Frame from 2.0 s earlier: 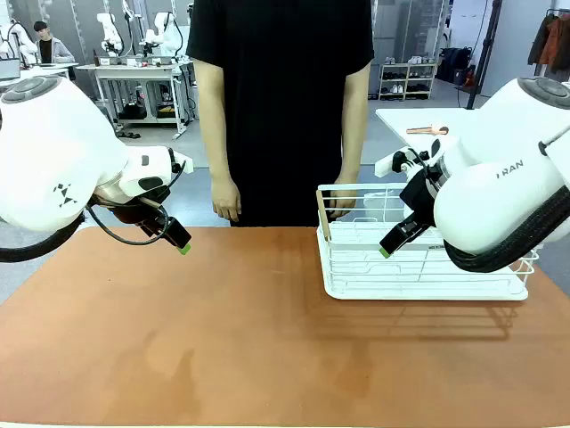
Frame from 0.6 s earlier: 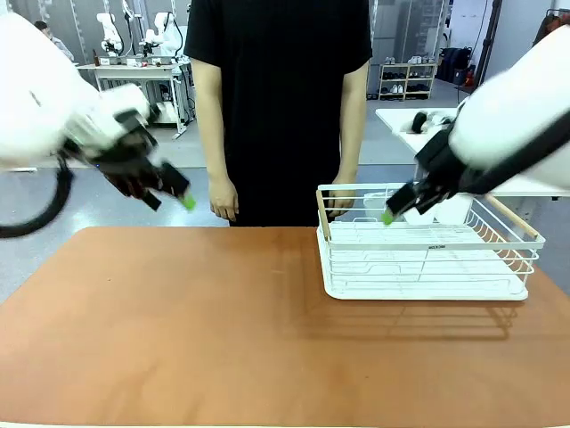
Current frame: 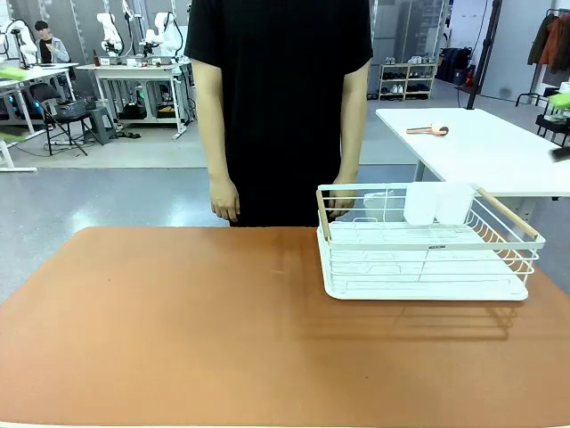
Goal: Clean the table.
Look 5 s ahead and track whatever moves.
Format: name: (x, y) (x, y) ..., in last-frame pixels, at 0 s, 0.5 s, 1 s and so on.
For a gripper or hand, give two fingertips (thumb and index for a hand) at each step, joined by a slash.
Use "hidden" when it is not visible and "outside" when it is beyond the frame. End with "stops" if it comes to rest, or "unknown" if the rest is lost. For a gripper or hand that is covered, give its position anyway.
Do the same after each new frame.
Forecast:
lint roller with pink handle: (432, 130) (432, 130) (432, 130) (432, 130) (432, 130) (432, 130) (432, 130) (433, 123) (424, 100) (356, 119) (287, 138)
hand on the left: (239, 212)/(236, 221) (237, 213)/(234, 221) (235, 213)/(232, 221) (249, 211)/(244, 219) (285, 205)/(279, 213) (321, 199)/(313, 208) (356, 188)/(349, 198) (349, 186)/(341, 197) (330, 186)/(324, 196) (299, 166)/(297, 176) (267, 145)/(270, 156)
hand on the right: (330, 208)/(331, 217) (327, 209)/(329, 217) (326, 208)/(328, 217) (336, 196)/(339, 204) (362, 167)/(370, 173) (389, 137)/(400, 141) (410, 124)/(421, 127) (422, 123)/(425, 127) (417, 106)/(421, 109) (349, 116)/(352, 122) (281, 126)/(282, 136)
robot's left gripper: (31, 80)/(33, 135) outside outside outside stops
robot's right gripper: (541, 152)/(544, 103) outside outside stops

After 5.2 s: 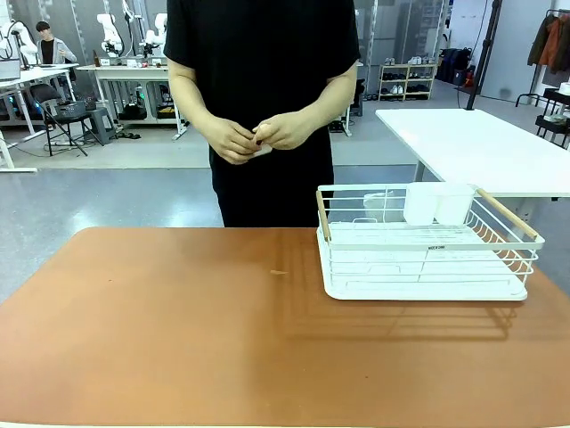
lint roller with pink handle: (259, 145) (239, 157) (163, 146) (145, 147) (130, 152) (117, 154) (114, 155) (114, 156) (114, 156) (110, 155) (107, 155)
hand on the left: (255, 137)/(259, 148) (233, 151)/(234, 159) (166, 142)/(160, 153) (147, 142)/(143, 154) (132, 146)/(129, 158) (119, 148)/(117, 160) (117, 149)/(114, 161) (117, 149)/(114, 161) (117, 149)/(113, 161) (112, 149)/(108, 160) (108, 148)/(104, 159)
hand on the right: (254, 130)/(255, 141) (292, 163)/(290, 177) (368, 212)/(372, 221) (363, 214)/(367, 223) (343, 216)/(348, 224) (331, 216)/(336, 224) stops
robot's left gripper: outside outside outside outside outside (27, 69)/(18, 123) (73, 101)/(58, 149) (79, 110)/(63, 158) (84, 117)/(70, 165) (91, 125)/(79, 168) (91, 138)/(86, 157)

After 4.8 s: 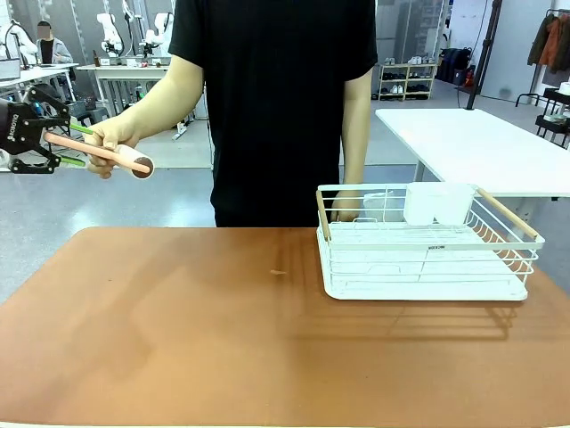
lint roller with pink handle: (108, 155) (106, 154) (105, 153) (105, 153) (105, 153) (105, 153) (105, 153) (105, 153) (105, 153) (106, 154) (130, 160)
white wire dish rack: (425, 243) (425, 243) (425, 243) (425, 243) (425, 243) (425, 243) (426, 241) (428, 226) (412, 194) (338, 172) (278, 155)
hand on the left: (110, 149)/(105, 160) (107, 148)/(103, 159) (142, 163)/(139, 173) (232, 202)/(233, 210) (259, 210)/(257, 216) (301, 209)/(301, 219) (324, 214)/(315, 239) (338, 201)/(319, 227) (319, 181)/(303, 205) (259, 160)/(247, 181) (213, 142)/(203, 161)
hand on the right: (333, 216)/(338, 224) (332, 216)/(337, 224) (330, 215)/(335, 224) (326, 214)/(330, 223) (318, 206)/(322, 215) (448, 177)/(465, 179) (488, 205)/(503, 217) (483, 200)/(496, 214) (461, 184)/(479, 198) (402, 161)/(414, 178) (351, 142)/(360, 164)
robot's left gripper: (92, 133)/(84, 162) (89, 144)/(87, 151) (89, 143)/(86, 153) (89, 143)/(86, 153) (89, 143)/(86, 153) (89, 143)/(86, 153) (89, 143)/(86, 153) (89, 143)/(86, 153) (89, 143)/(86, 153) (89, 143)/(86, 153) (94, 132)/(88, 140)

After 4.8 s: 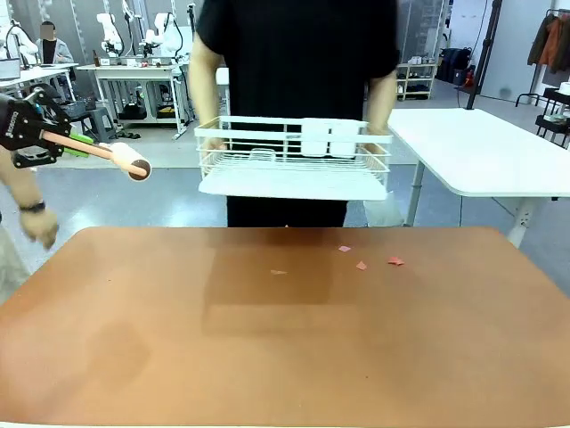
lint roller with pink handle: (106, 154) (166, 168) (207, 182) (217, 189) (249, 200) (289, 216) (310, 229) (322, 236) (328, 239) (330, 240) (341, 240)
white wire dish rack: (294, 160) (254, 149) (244, 143) (270, 142) stops
hand on the left: (224, 148)/(214, 167) (197, 132)/(187, 152) (197, 125)/(186, 145) (219, 130)/(208, 148) (214, 127)/(204, 146) stops
hand on the right: (366, 148)/(376, 166) (328, 132)/(336, 161) (319, 125)/(325, 159) (339, 126)/(348, 157) (334, 125)/(347, 151) stops
robot's left gripper: (90, 142)/(86, 151) (130, 122)/(124, 128) (204, 171)/(197, 174) (209, 173)/(202, 177) (222, 176)/(215, 180) (293, 200)/(285, 203) (308, 214)/(300, 217) (318, 221)/(311, 224) (322, 224)/(315, 227) (324, 224)/(316, 227) (331, 225)/(324, 228)

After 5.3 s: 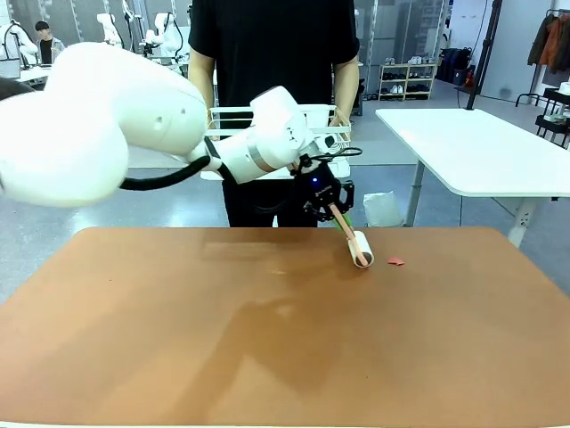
lint roller with pink handle: (355, 241) (386, 242) (398, 243) (393, 240) (339, 203) (266, 183) (206, 211) (211, 207) (170, 208) (100, 209) (98, 219)
larger red paper scrap: (395, 261) (395, 261) hidden hidden hidden hidden hidden hidden hidden (106, 235) (108, 244)
robot's left gripper: (349, 225)/(342, 228) (380, 227)/(373, 231) (390, 228)/(383, 232) (386, 223)/(379, 227) (339, 186)/(331, 188) (266, 158)/(258, 158) (192, 208)/(182, 208) (213, 186)/(203, 186) (183, 167)/(174, 167) (99, 187)/(90, 186) (94, 199)/(85, 200)

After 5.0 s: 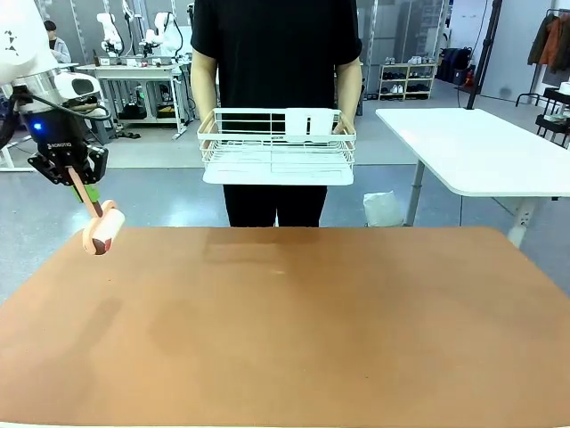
white wire dish rack: (277, 147) (278, 148) (282, 152) (287, 166) (278, 195) (279, 222) (281, 240) (281, 246) stops
hand on the left: (216, 130)/(204, 149) (217, 132)/(206, 150) (222, 136)/(211, 155) (228, 148)/(216, 168) (210, 173)/(196, 192) (202, 195)/(188, 215) (201, 207)/(188, 226) (210, 212)/(197, 227) (223, 214)/(212, 225) (233, 213)/(227, 223) (239, 212)/(235, 221)
hand on the right: (335, 132)/(350, 152) (336, 134)/(351, 152) (340, 137)/(354, 157) (352, 150)/(363, 169) (351, 173)/(363, 191) (359, 195)/(371, 213) (367, 208)/(379, 226) (372, 213)/(383, 233) (369, 213)/(377, 231) (361, 210)/(365, 223) (356, 209)/(358, 218)

